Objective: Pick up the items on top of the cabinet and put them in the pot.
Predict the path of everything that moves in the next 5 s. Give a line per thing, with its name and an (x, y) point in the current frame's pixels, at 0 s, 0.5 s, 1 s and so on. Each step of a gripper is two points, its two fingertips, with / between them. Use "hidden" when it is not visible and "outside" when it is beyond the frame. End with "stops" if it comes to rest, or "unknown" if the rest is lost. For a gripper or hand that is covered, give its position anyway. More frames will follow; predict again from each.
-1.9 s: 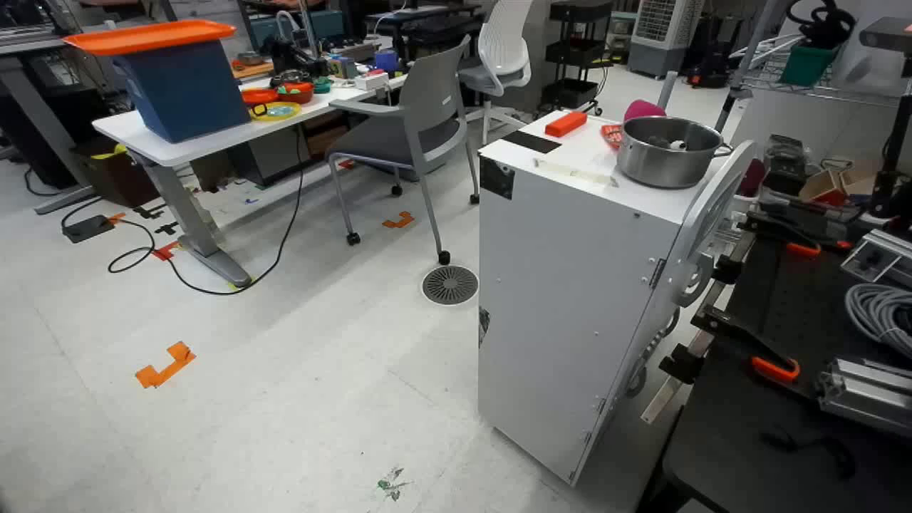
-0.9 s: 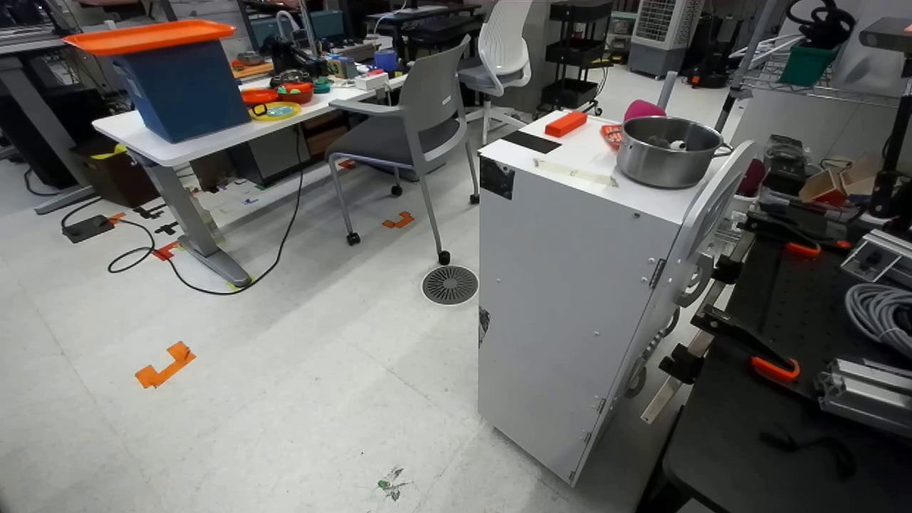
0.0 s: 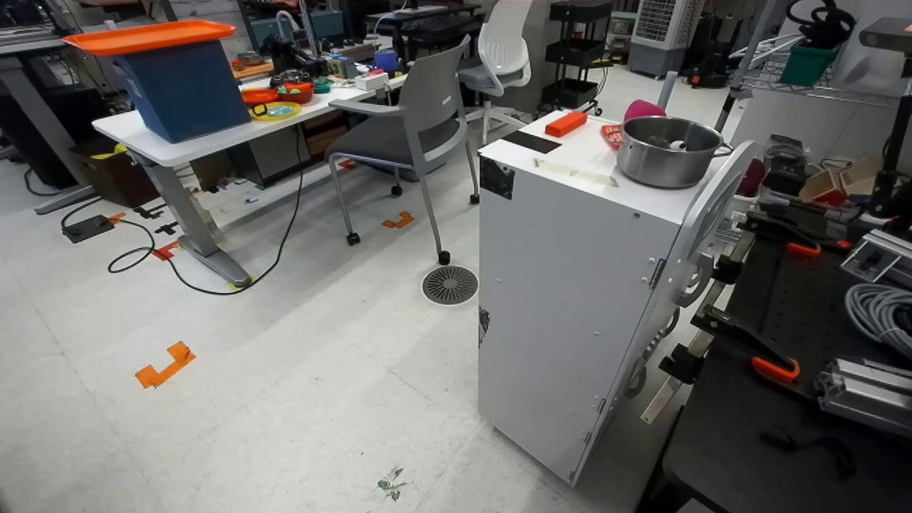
gripper: outside outside outside outside outside outside outside outside outside outside (711, 13)/(656, 17)

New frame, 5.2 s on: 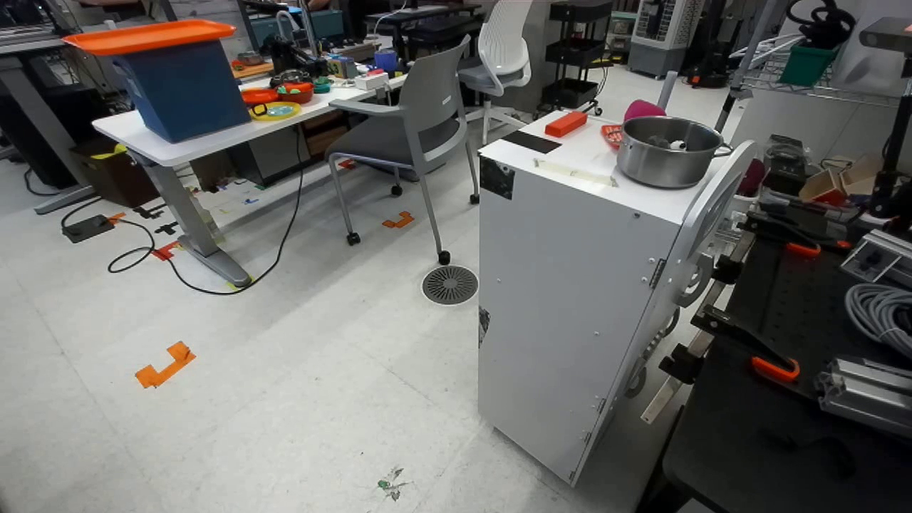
purple plush vegetable with green leaves: (653, 123) (653, 123) (653, 123) (653, 123) (653, 123) (653, 123) (653, 123) (654, 122) (654, 121) (653, 114) (660, 93)
gripper: (708, 29)/(654, 34) (698, 70)/(646, 78) (691, 80)/(641, 87) (689, 82)/(640, 89) (676, 85)/(628, 91) (676, 92)/(629, 97) (673, 100)/(626, 107) (661, 116)/(633, 121) (648, 119)/(641, 120) (645, 109)/(640, 110) (652, 83)/(647, 84)

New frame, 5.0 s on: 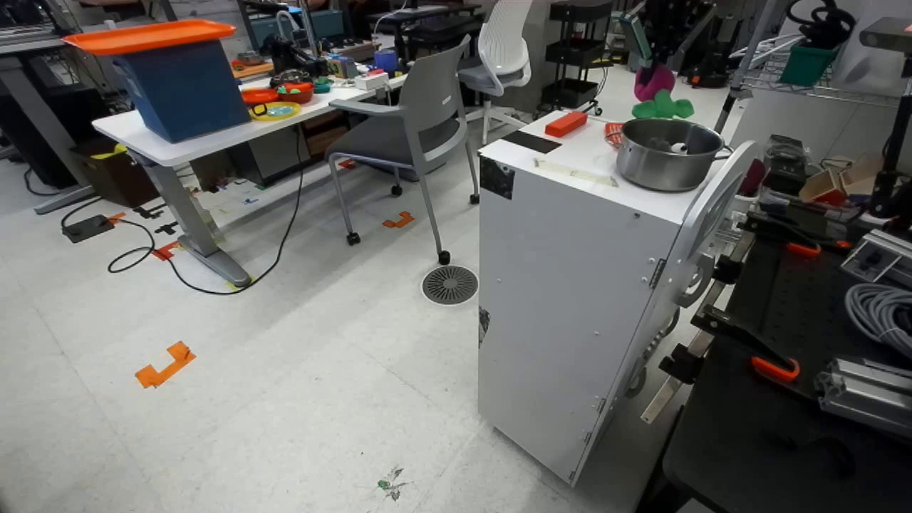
purple plush vegetable with green leaves: (660, 93) (679, 77) (684, 76) (682, 91) (684, 113) (657, 138) stops
gripper: (652, 83)/(647, 84) (671, 68)/(665, 69) (674, 67)/(669, 68) (669, 82)/(665, 83) (682, 94)/(667, 100) (693, 82)/(663, 93) (692, 61)/(658, 67) (693, 52)/(654, 55) (689, 62)/(644, 64) (697, 70)/(650, 73) (708, 91)/(661, 96)

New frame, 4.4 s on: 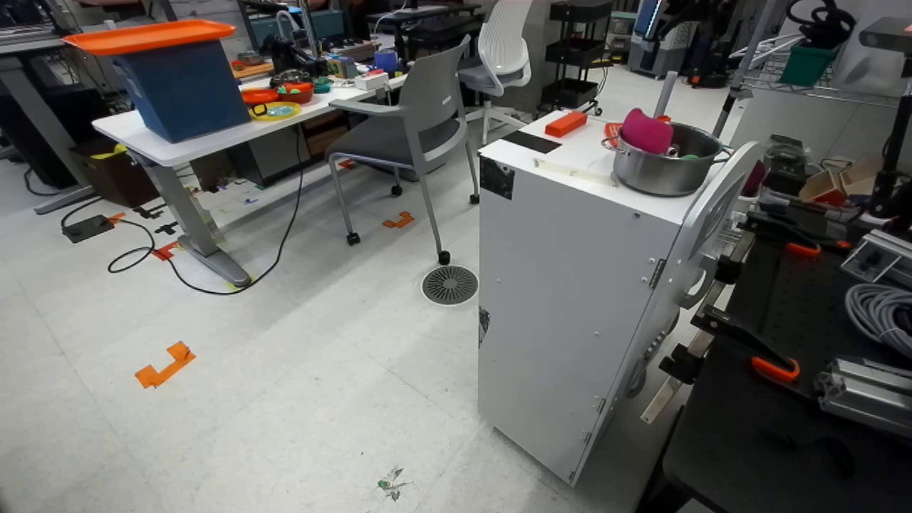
gripper: (694, 68)/(648, 70) (708, 87)/(661, 92) (692, 96)/(643, 97) (688, 105)/(637, 102) (680, 104)/(626, 100) (683, 100)/(629, 94) (686, 104)/(631, 98) (688, 113)/(633, 107) (696, 114)/(642, 108) (700, 118)/(649, 112) (684, 126)/(660, 123)

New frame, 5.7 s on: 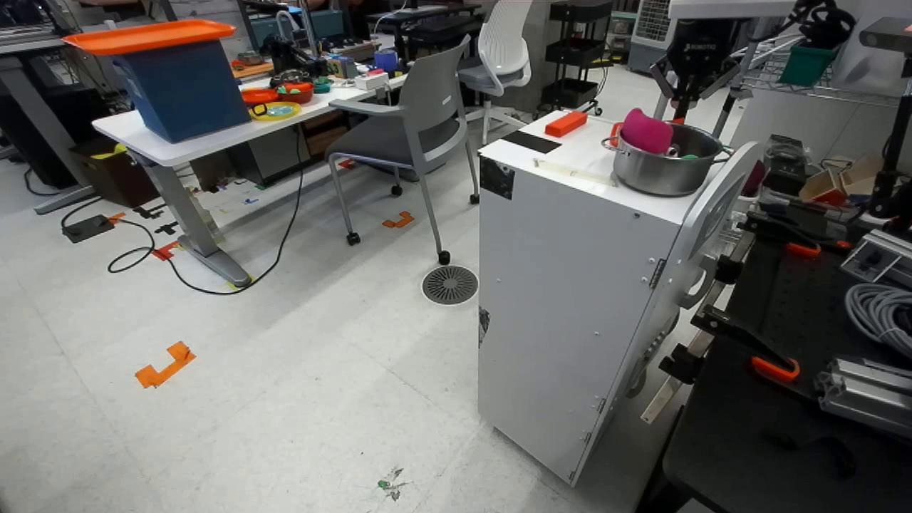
orange checkered pot holder: (650, 135) (665, 123) (681, 111) (695, 100) (707, 82) (718, 61) (725, 66) (729, 86) (728, 103) (718, 108) (708, 105)
gripper: (679, 123)/(678, 123) (685, 112)/(685, 112) (693, 77)/(693, 77) (702, 64)/(701, 64) (705, 39)/(705, 39) (718, 7)/(718, 7) (719, 10)/(719, 10) (722, 31)/(721, 32) (715, 52)/(715, 52) (696, 67)/(695, 67) (678, 60)/(678, 60)

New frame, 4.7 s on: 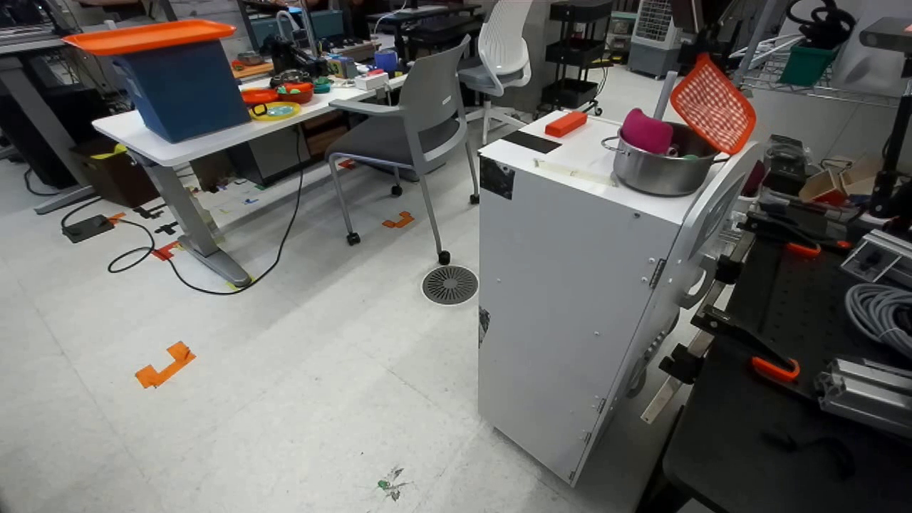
orange checkered pot holder: (712, 107) (704, 105) (699, 114) (697, 125) stops
gripper: (687, 63)/(686, 63) (671, 63)/(671, 63) (669, 67)/(660, 71) (679, 49)/(645, 63) (685, 22)/(641, 35) (711, 15)/(665, 23) (725, 19)/(679, 27) (725, 20)/(679, 28) (712, 7)/(661, 11) (675, 33)/(623, 41) (655, 47)/(604, 59)

